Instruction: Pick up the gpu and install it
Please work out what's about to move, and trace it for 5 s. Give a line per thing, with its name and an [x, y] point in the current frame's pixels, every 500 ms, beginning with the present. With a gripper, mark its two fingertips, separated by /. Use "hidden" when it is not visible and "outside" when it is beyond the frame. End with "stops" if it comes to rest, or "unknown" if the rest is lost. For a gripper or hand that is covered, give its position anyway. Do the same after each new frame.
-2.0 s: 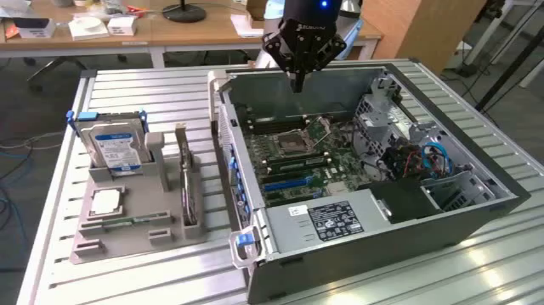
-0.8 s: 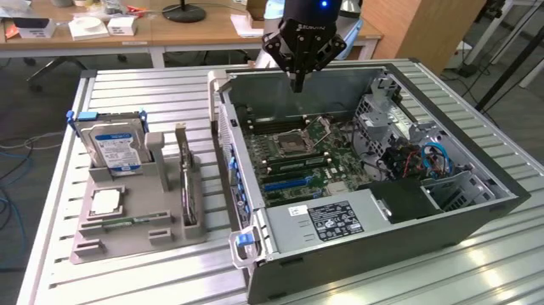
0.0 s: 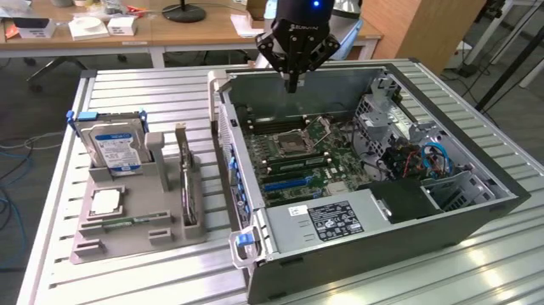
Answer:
gripper: [289, 91]/[289, 91] [281, 92]/[281, 92] [273, 93]/[273, 93] [265, 94]/[265, 94] [257, 95]/[257, 95] [248, 96]/[248, 96] [240, 97]/[240, 97] [233, 98]/[232, 98] [224, 98]/[224, 99] [217, 99]/[217, 99] [209, 100]/[209, 100]

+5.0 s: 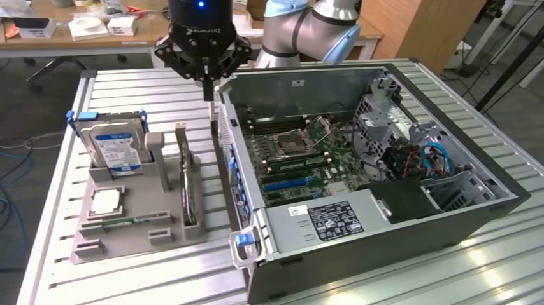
gripper: [209, 100]/[209, 100] [201, 101]/[201, 101] [193, 102]/[192, 102] [185, 103]/[184, 103] [178, 104]/[178, 104] [174, 104]/[174, 104] [174, 104]/[174, 104] [174, 106]/[173, 106] [174, 111]/[174, 111] [174, 117]/[174, 117] [174, 120]/[174, 120]

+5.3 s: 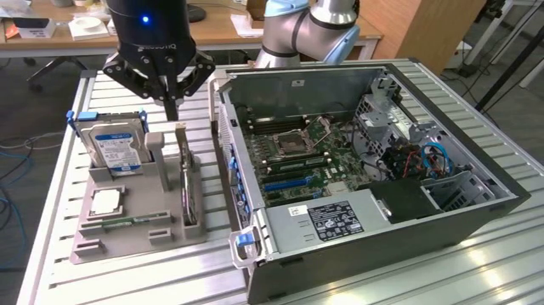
gripper: [174, 120]/[174, 120] [174, 122]/[174, 122] [175, 123]/[174, 123] [175, 123]/[174, 123] [175, 123]/[174, 123] [177, 123]/[172, 124] [184, 123]/[165, 124] [186, 125]/[163, 126] [187, 129]/[164, 131] [188, 134]/[166, 135] [188, 138]/[166, 140]

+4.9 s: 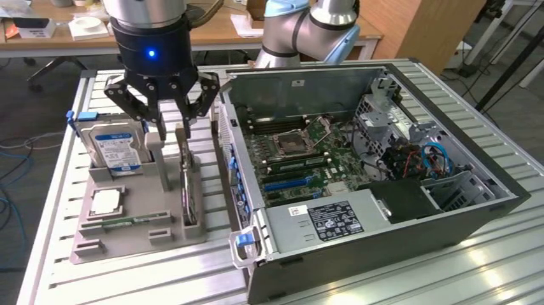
gripper: [188, 137]/[166, 139] [189, 141]/[167, 143] [189, 144]/[168, 146] [190, 147]/[169, 149] [190, 149]/[169, 151] [190, 151]/[169, 152] [190, 152]/[170, 154] [191, 153]/[170, 155] [191, 155]/[170, 157] [191, 157]/[171, 159] [191, 160]/[172, 162]

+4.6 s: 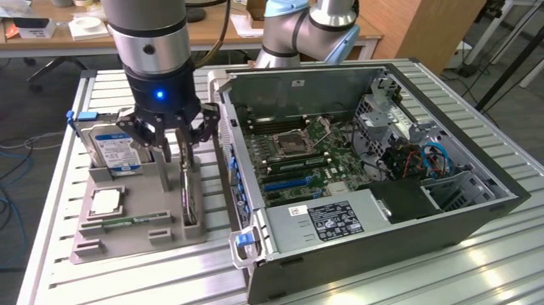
gripper: [191, 158]/[171, 160] [192, 161]/[172, 163] [192, 163]/[172, 165] [192, 165]/[173, 167] [193, 167]/[173, 169] [193, 169]/[174, 171] [193, 171]/[174, 173] [194, 173]/[175, 175] stops

